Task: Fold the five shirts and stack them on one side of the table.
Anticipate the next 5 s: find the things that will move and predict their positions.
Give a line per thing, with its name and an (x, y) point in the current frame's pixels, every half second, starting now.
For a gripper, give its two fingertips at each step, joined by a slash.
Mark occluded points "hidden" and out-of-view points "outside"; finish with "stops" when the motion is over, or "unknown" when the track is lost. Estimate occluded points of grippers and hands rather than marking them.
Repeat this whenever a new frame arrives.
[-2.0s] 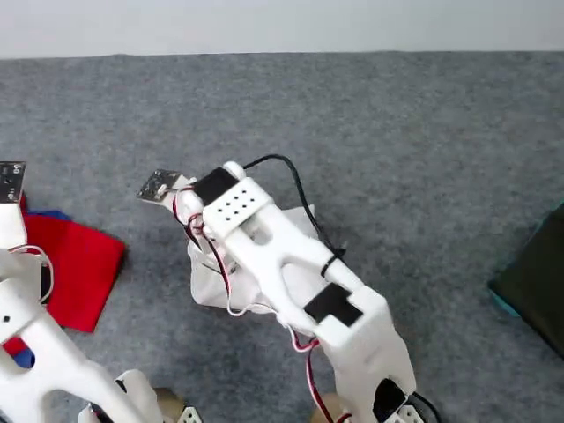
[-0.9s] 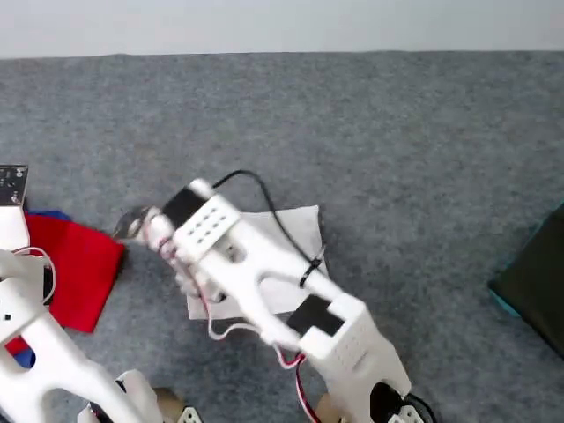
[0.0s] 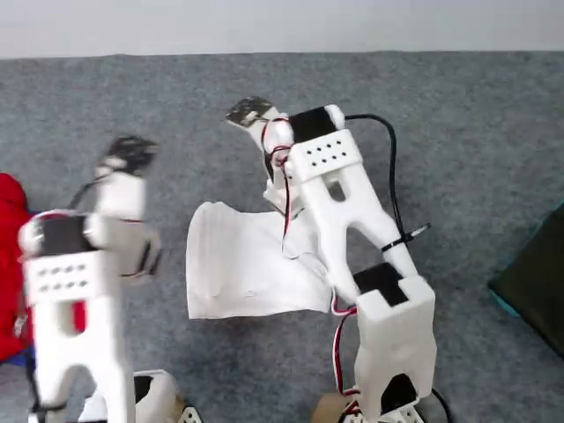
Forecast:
left gripper: (128, 251)/(141, 256) (197, 270)/(210, 276) (206, 273)/(220, 279) (213, 276)/(227, 283) (213, 287)/(225, 293) (207, 283)/(213, 287) (204, 282)/(210, 286) (189, 292)/(195, 296) (174, 303)/(180, 306) (163, 291)/(177, 296) (176, 250)/(189, 254)
right gripper: (280, 210)/(287, 204) (296, 226)/(303, 221) (296, 226)/(303, 221) (296, 226)/(303, 221) (296, 226)/(303, 222) (294, 231)/(301, 226) stops

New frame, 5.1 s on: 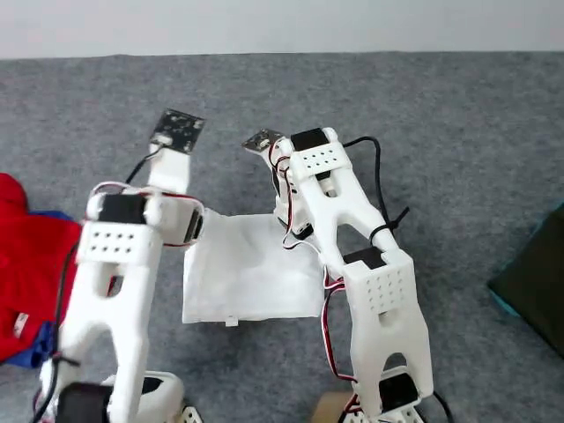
left gripper: (179, 241)/(192, 245) (196, 227)/(206, 230) (195, 230)/(203, 233) (189, 234)/(196, 237) (175, 220)/(185, 222) (108, 196)/(122, 195) (34, 211)/(49, 206) (6, 232)/(18, 225) (0, 236)/(10, 229) (1, 240)/(12, 233) (2, 241)/(13, 234)
right gripper: (294, 234)/(301, 230) (294, 234)/(301, 230) (294, 234)/(301, 230) (293, 234)/(300, 230) (294, 234)/(301, 229) (294, 226)/(301, 222) (290, 215)/(297, 210) (283, 209)/(290, 204) (233, 221)/(240, 215) (216, 218)/(223, 212) (203, 219)/(210, 213)

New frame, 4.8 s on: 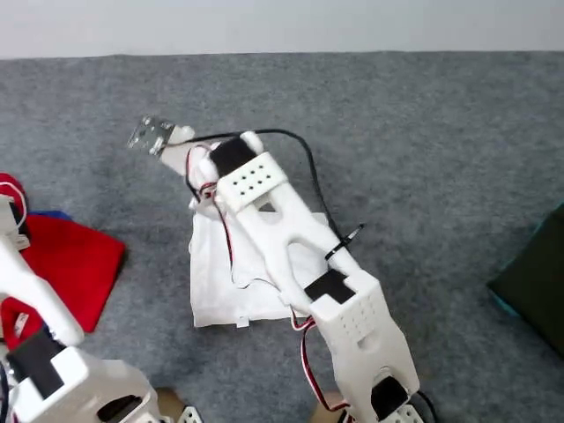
white shirt: (260, 267) (258, 266) (258, 266) (258, 266) (258, 266) (258, 266) (258, 266) (258, 266) (259, 266) (273, 260) (308, 243)
left gripper: (2, 241)/(13, 234) (2, 241)/(13, 234) (0, 244)/(11, 237) (4, 256)/(16, 249) (19, 276)/(30, 269) (27, 286)/(38, 279) (37, 296)/(47, 290) stops
right gripper: (208, 217)/(215, 211) (196, 223)/(203, 216) (198, 211)/(205, 205) (244, 240)/(252, 235) (268, 289)/(276, 283) (252, 275)/(260, 269) (286, 274)/(296, 270) (280, 277)/(297, 273) (268, 281)/(287, 278) (284, 275)/(298, 274) (329, 252)/(340, 252)

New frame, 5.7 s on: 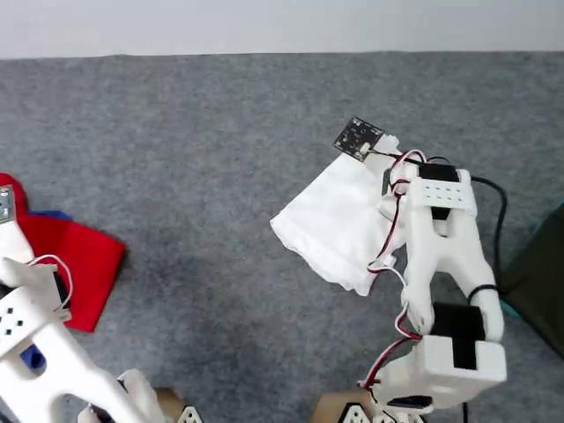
white shirt: (357, 219) (357, 218) (357, 218) (356, 215) (355, 211) (361, 204) (411, 193) (464, 205) (518, 224) (549, 251) (554, 274)
right gripper: (391, 220)/(398, 223) (390, 213)/(405, 213) (372, 209)/(394, 212) (355, 209)/(377, 215) (349, 207)/(365, 214) (363, 196)/(370, 200) (414, 181)/(421, 185) (471, 191)/(477, 195) (529, 208)/(534, 213) (557, 221)/(562, 226) outside

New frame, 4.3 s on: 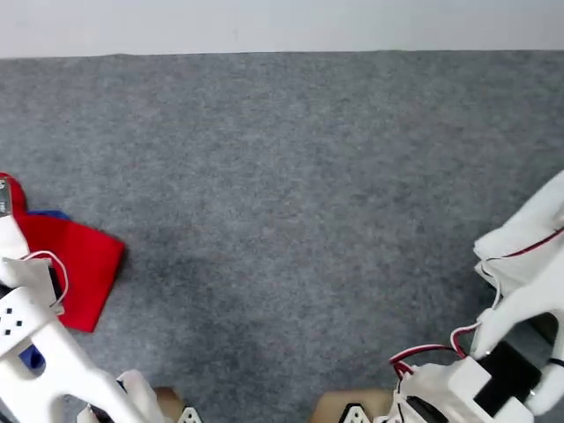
white shirt: (546, 239) (554, 266) (555, 285) (555, 292) stops
left gripper: (33, 292)/(43, 286) (34, 293)/(45, 288) (39, 297)/(49, 292) (40, 299)/(50, 293) (40, 299)/(50, 293) (40, 299)/(50, 293) (39, 298)/(49, 292) (34, 293)/(44, 288) (26, 284)/(37, 278) (11, 274)/(36, 271) (0, 269)/(25, 263)
right gripper: (557, 221)/(562, 226) outside outside (542, 263)/(551, 272) (516, 237)/(526, 248) (546, 256)/(556, 265) outside outside (548, 264)/(556, 273) (538, 256)/(546, 263) (536, 254)/(544, 262)

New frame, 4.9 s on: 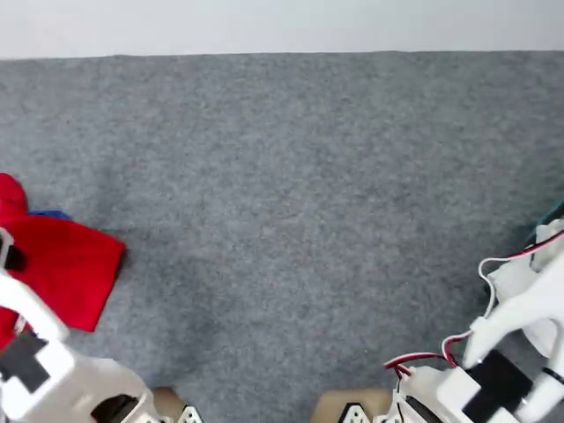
red shirt: (37, 269) (37, 269) (28, 269) (49, 236) (101, 208) (241, 204) (240, 218) stops
left gripper: (0, 269)/(25, 263) outside outside outside (113, 130)/(123, 131) (218, 148)/(227, 152) (193, 173)/(204, 175) (113, 155)/(134, 153) (61, 198)/(85, 194) (40, 215)/(65, 210) (40, 215)/(65, 210)
right gripper: (538, 256)/(546, 263) (525, 248)/(533, 256) (520, 245)/(528, 253) (513, 251)/(521, 259) (498, 257)/(506, 265) (446, 262)/(455, 266) (387, 252)/(398, 251) (333, 241)/(345, 234) (261, 224)/(279, 214) (231, 220)/(249, 210) (229, 225)/(244, 215)

